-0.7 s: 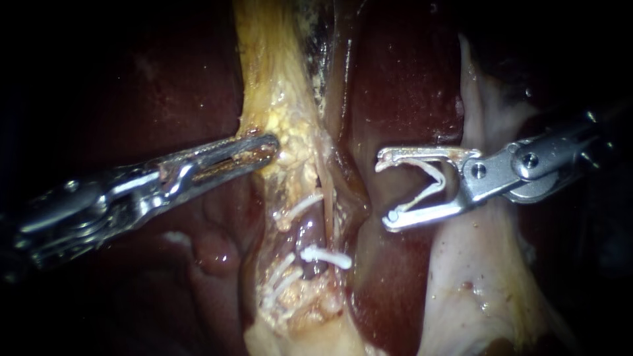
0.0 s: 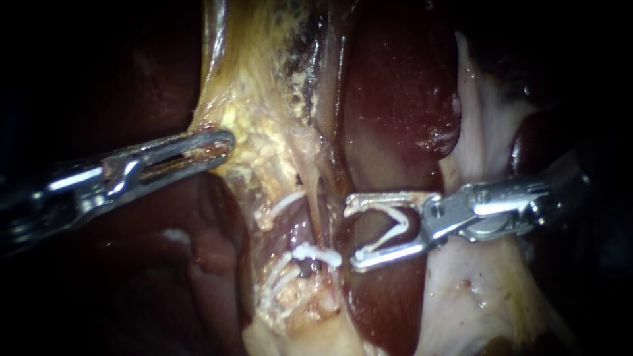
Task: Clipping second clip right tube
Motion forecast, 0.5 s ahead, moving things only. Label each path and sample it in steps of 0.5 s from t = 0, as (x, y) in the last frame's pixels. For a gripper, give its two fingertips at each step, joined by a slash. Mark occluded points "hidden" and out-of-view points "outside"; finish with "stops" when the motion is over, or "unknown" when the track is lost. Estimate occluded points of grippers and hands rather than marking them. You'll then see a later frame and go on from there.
white surgical clip: (381, 226) (340, 241)
right gripper: (346, 205)/(353, 265) (309, 221)/(313, 271)

